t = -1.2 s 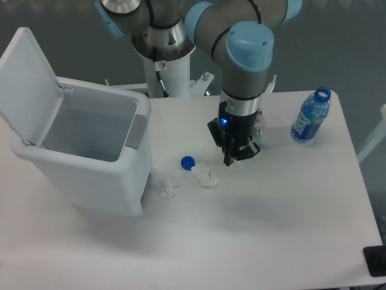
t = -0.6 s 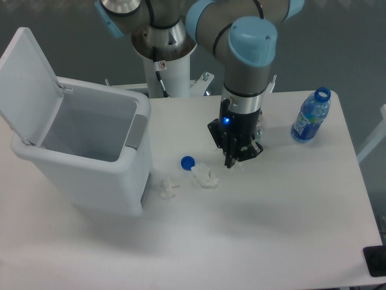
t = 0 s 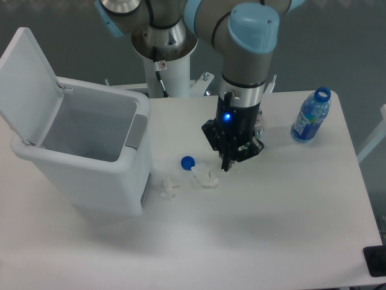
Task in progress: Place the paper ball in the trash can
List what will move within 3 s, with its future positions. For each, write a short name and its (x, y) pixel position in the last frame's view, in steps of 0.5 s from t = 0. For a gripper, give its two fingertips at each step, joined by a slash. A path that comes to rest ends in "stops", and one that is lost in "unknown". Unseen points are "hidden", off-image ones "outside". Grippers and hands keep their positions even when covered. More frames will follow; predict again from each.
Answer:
crumpled white paper ball: (230, 169) (218, 160) (193, 140) (147, 125) (112, 116) hidden hidden
gripper: (227, 167)/(227, 167) (216, 156)/(216, 156) (194, 133)/(194, 133) (145, 116)/(145, 116) (113, 104)/(113, 104) (97, 110)/(87, 105) (109, 111)/(74, 92)

